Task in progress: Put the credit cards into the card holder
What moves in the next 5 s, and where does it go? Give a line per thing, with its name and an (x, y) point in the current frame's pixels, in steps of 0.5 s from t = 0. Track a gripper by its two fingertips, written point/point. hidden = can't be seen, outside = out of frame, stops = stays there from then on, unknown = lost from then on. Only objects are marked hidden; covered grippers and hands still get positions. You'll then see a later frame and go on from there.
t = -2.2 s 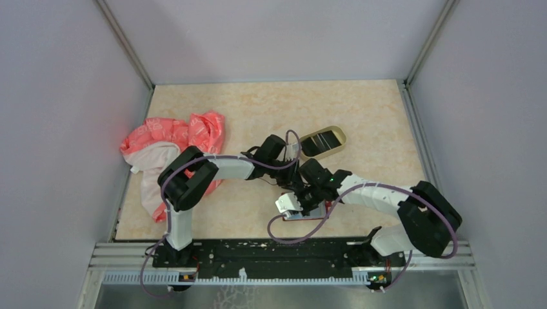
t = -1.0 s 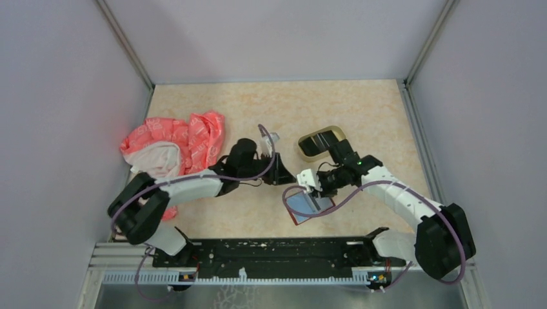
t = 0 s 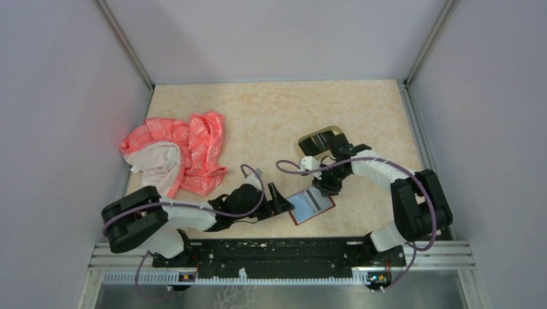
red card holder: (310, 205) (312, 203) (315, 200) (320, 197) (321, 196) stops
robot's left gripper: (279, 212)/(293, 207) (290, 209)/(300, 203) (302, 202)/(308, 201) (313, 197)/(319, 198) (316, 193)/(318, 193) (314, 195)/(315, 195) (318, 195)/(318, 195) stops
robot's right gripper: (323, 195)/(323, 188) (323, 195)/(324, 189) (323, 195)/(324, 189) (327, 189)/(329, 181) (328, 185)/(332, 174) (327, 194)/(331, 183) (334, 187)/(337, 181) (338, 186)/(339, 166) (330, 190)/(331, 178) (330, 186)/(330, 182) (325, 178)/(325, 178)

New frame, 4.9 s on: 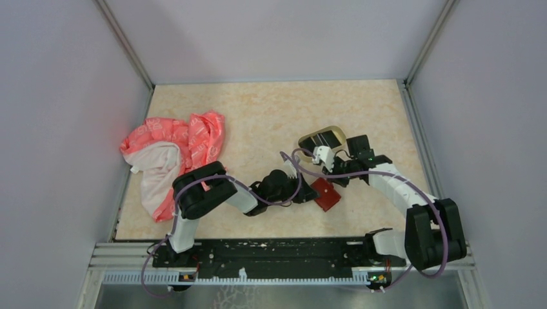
robot's left gripper: (319, 193)/(319, 193) (318, 191)/(318, 191) (318, 190)/(318, 190) (319, 190)/(319, 190) (319, 190)/(319, 190) (319, 190)/(319, 190) (320, 189)/(320, 189) (317, 183)/(317, 183) stops

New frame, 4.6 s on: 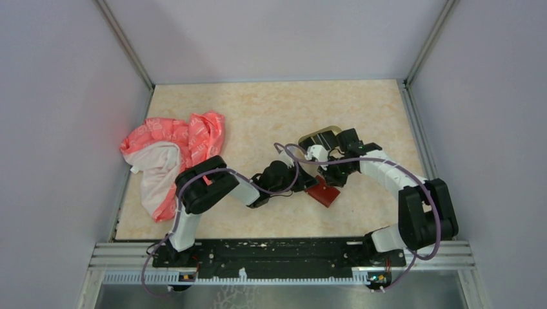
robot's left gripper: (318, 182)/(318, 182) (319, 182)/(319, 182) (319, 182)/(319, 182) (319, 183)/(319, 183) (320, 184)/(320, 184) (318, 184)/(318, 184) (306, 188)/(310, 190) (306, 206)/(310, 219) (310, 197)/(314, 209) stops

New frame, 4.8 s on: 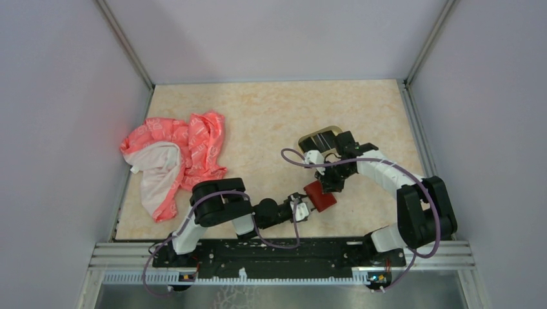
robot's left gripper: (311, 196)/(315, 207) (311, 196)/(315, 206) (311, 196)/(315, 206) (311, 196)/(315, 206) (311, 196)/(314, 205) (303, 196)/(310, 212) (285, 154)/(299, 167) (257, 138)/(271, 149) (249, 147)/(262, 158) (246, 151)/(258, 162) (245, 153)/(258, 164)
robot's right gripper: (323, 192)/(323, 191) (322, 192)/(323, 192) (323, 192)/(323, 192) (323, 193)/(323, 193) (321, 197)/(321, 196) (322, 200)/(324, 187) (333, 144)/(354, 126) (331, 118)/(357, 107) (328, 116)/(353, 104) (325, 120)/(348, 108) (326, 119)/(350, 107)

